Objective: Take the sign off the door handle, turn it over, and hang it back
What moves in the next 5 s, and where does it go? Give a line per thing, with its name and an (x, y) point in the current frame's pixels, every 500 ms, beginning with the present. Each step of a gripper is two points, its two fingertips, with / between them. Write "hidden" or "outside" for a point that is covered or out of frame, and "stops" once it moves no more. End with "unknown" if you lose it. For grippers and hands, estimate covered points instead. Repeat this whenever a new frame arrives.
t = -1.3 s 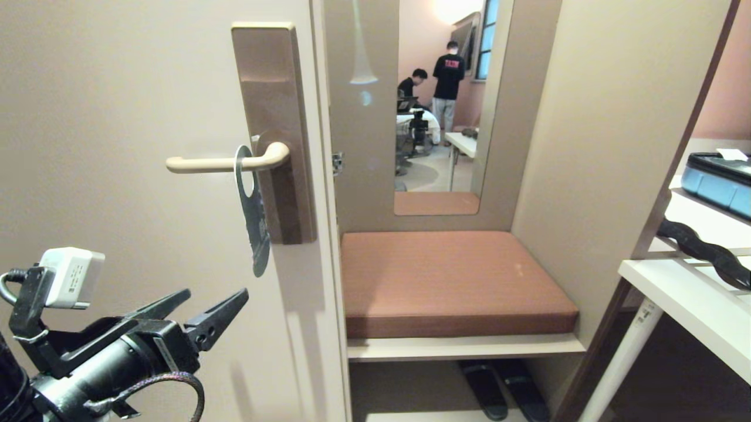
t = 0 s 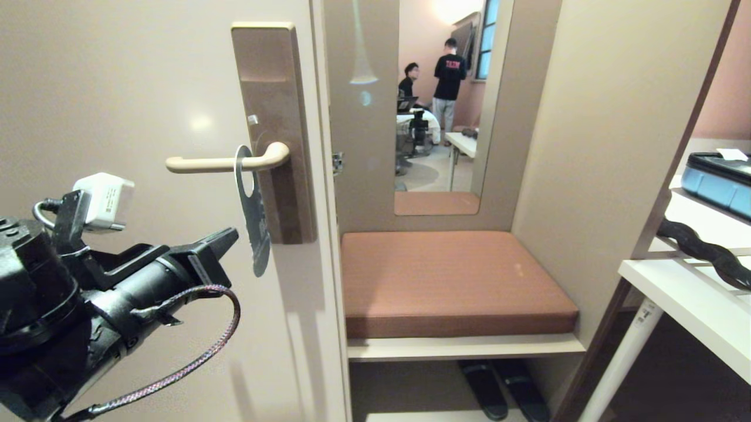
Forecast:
white door hanger sign: (253, 211) (257, 210) (260, 210) (273, 206) stops
robot's left gripper: (229, 232)/(230, 232) (242, 226)/(243, 226) (252, 214)/(253, 214) (268, 203)/(269, 203) (279, 199)/(281, 199) (285, 194)/(286, 194) (288, 200)/(289, 200) (272, 219)/(273, 219) (214, 243)/(215, 243) (137, 275)/(138, 275) (83, 315)/(85, 315)

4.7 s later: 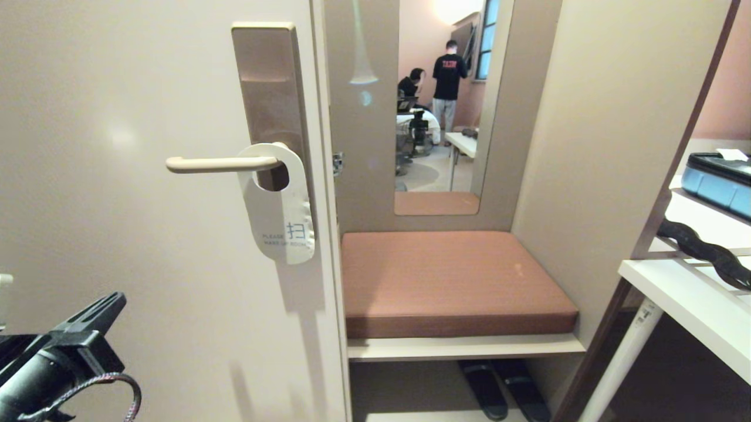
robot's left gripper: (119, 296)/(120, 296) (71, 321)/(73, 321) (38, 365)/(40, 364) outside outside outside outside outside stops

